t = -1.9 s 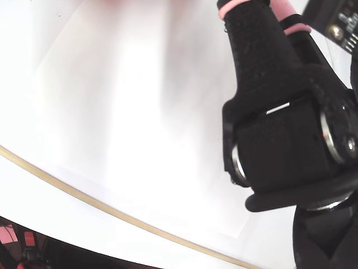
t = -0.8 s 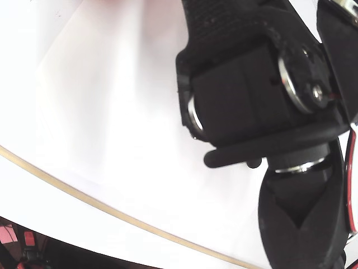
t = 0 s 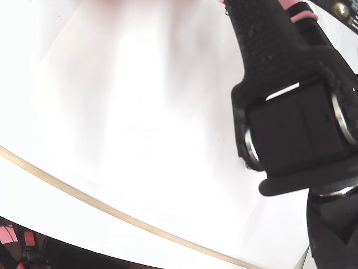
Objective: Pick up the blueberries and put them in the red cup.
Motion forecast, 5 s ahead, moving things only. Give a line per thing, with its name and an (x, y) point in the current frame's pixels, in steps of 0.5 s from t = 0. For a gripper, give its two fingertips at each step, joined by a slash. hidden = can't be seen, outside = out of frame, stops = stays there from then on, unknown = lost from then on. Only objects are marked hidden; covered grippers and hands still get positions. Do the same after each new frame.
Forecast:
black gripper with pink fingertips: outside (239, 0)/(277, 13) (243, 25)/(278, 37) (242, 63)/(273, 73) (242, 90)/(269, 99) (252, 109)/(275, 118) (260, 118)/(282, 129) (266, 122)/(288, 135) (257, 119)/(278, 132) (254, 111)/(275, 124) (248, 106)/(271, 120)

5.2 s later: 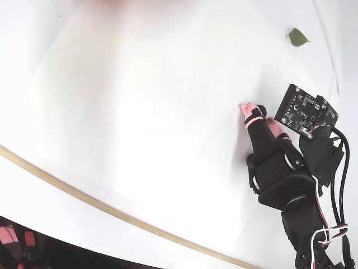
dark blueberry: (258, 113) (258, 113) (261, 112) (263, 111) (276, 103) (285, 88) (276, 69) (271, 41) (267, 24) hidden hidden
black gripper with pink fingertips: (246, 104)/(268, 119) (246, 101)/(267, 115) (248, 102)/(269, 114) (251, 103)/(271, 113) (263, 94)/(285, 105) (271, 78)/(294, 90) (261, 58)/(286, 69) (252, 29)/(281, 41) (247, 11)/(279, 25) outside outside

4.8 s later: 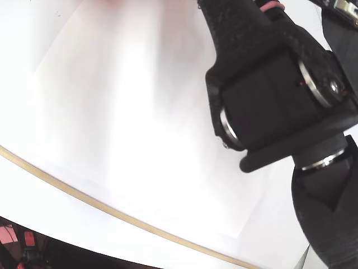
black gripper with pink fingertips: outside outside outside outside outside (235, 15)/(269, 23) (244, 52)/(273, 61) (253, 87)/(278, 97) (259, 112)/(282, 121) (256, 134)/(277, 143) (252, 150)/(273, 159)

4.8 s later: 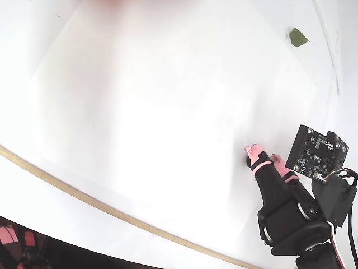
dark blueberry: (254, 160) (254, 160) (254, 160) (254, 160) (254, 159) (256, 157) (260, 154) (256, 141) (251, 126) (251, 105) (253, 78)
black gripper with pink fingertips: (252, 146)/(274, 155) (251, 155)/(273, 165) (247, 156)/(269, 168) (241, 154)/(263, 166) (242, 149)/(262, 161) (245, 146)/(265, 157) (248, 143)/(268, 153) (243, 131)/(265, 140) (236, 117)/(261, 124) (234, 95)/(261, 102) (235, 68)/(264, 76)

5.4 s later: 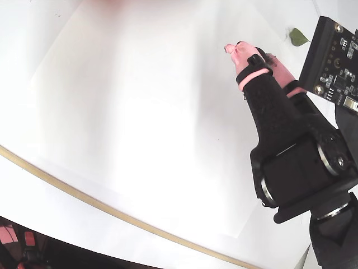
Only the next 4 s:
black gripper with pink fingertips: (236, 46)/(266, 54) outside outside outside outside outside outside outside (258, 13)/(286, 36)

